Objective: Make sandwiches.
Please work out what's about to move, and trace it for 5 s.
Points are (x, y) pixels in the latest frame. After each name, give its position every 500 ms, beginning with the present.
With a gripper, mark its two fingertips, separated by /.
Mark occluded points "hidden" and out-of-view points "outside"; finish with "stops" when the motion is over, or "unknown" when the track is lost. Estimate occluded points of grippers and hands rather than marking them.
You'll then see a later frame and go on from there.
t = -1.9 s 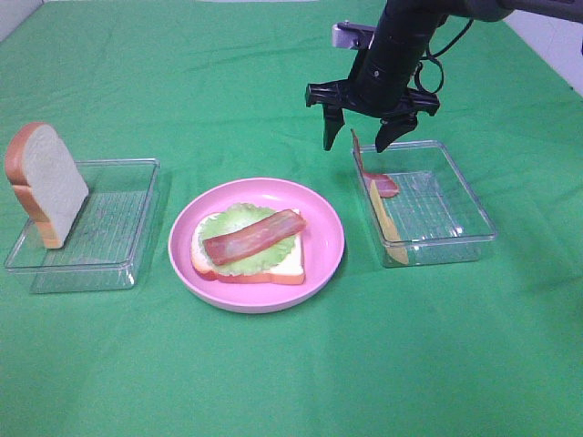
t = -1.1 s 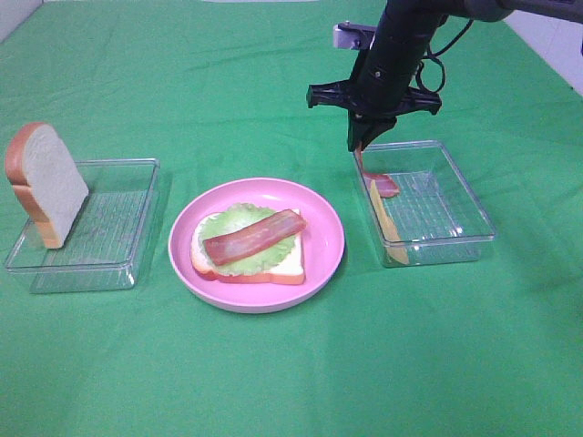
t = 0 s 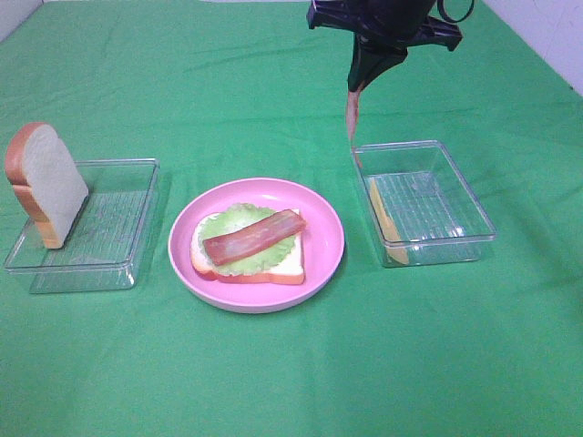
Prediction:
pink bacon strip: (353, 115) (203, 142) (178, 202) (181, 217) (222, 227) (232, 228) (236, 232) stops
right gripper: (352, 91)/(358, 91) (209, 103)/(216, 104) (169, 161)/(175, 164) (189, 181)/(195, 183) (251, 198)/(257, 200) (261, 201)/(267, 203) (244, 181)/(299, 181) (287, 183)/(367, 182) (331, 195)/(409, 195) (340, 203)/(408, 205) (348, 211)/(407, 215)

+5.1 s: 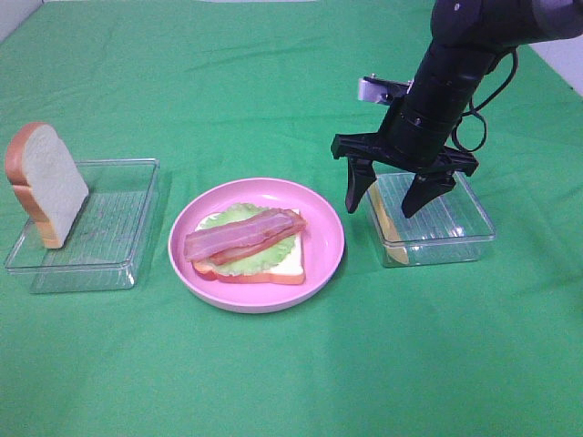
yellow cheese slice: (387, 223) (387, 223) (387, 223) (341, 202) (263, 166) (231, 169) (230, 196) (228, 224) (238, 233) (242, 240) (242, 240)
right gripper: (351, 213)/(407, 218) (368, 216)/(393, 218) (374, 215)/(388, 214) (333, 191)/(340, 191) (261, 154)/(266, 158) (233, 155)/(238, 161) (237, 182)/(241, 188) (240, 209)/(245, 215) (252, 220)/(264, 226) (251, 197)/(312, 203) (329, 157)/(405, 153)

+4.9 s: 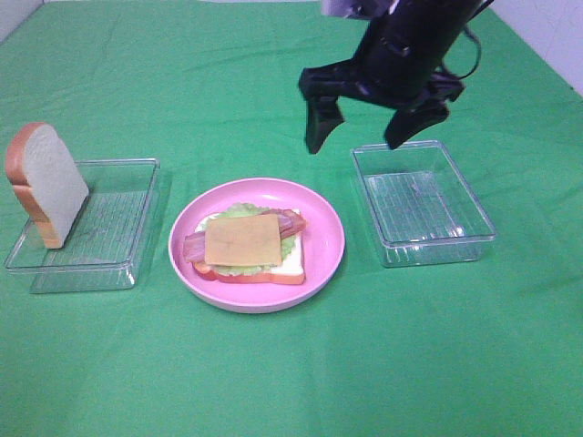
left gripper: outside outside outside outside outside outside outside outside outside (31, 155)/(0, 153) (46, 178)/(0, 175)
right gripper: (312, 153)/(392, 148) (439, 182)/(494, 180) (549, 208)/(581, 208) outside outside outside outside outside outside outside outside

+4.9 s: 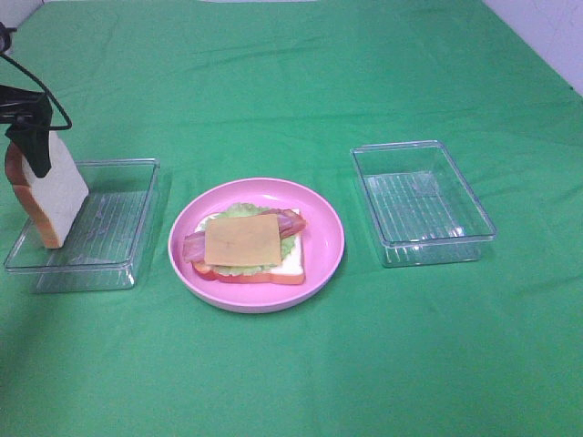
white bread slice: (46, 185) (46, 185) (46, 185) (42, 175) (33, 159) (39, 101) (96, 94) (186, 155) (249, 196) (254, 205) (253, 213)
left gripper: (42, 178)/(0, 175) (71, 180)/(1, 175) (64, 179)/(20, 175) (49, 167)/(27, 165) (40, 150)/(18, 148) (42, 90)/(19, 92) (94, 78)/(78, 87) (180, 141)/(169, 152) (245, 182)/(233, 193) (251, 191)/(240, 202) (249, 195)/(233, 207)

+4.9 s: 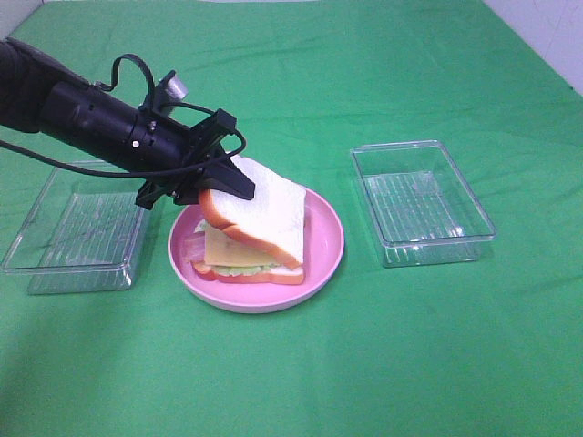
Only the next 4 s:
white bread slice: (255, 211) (249, 218) (243, 224) stops
left gripper: (252, 196)/(241, 208) (240, 192)/(209, 207) (218, 185)/(166, 200) (137, 155)/(56, 152) outside outside outside outside outside

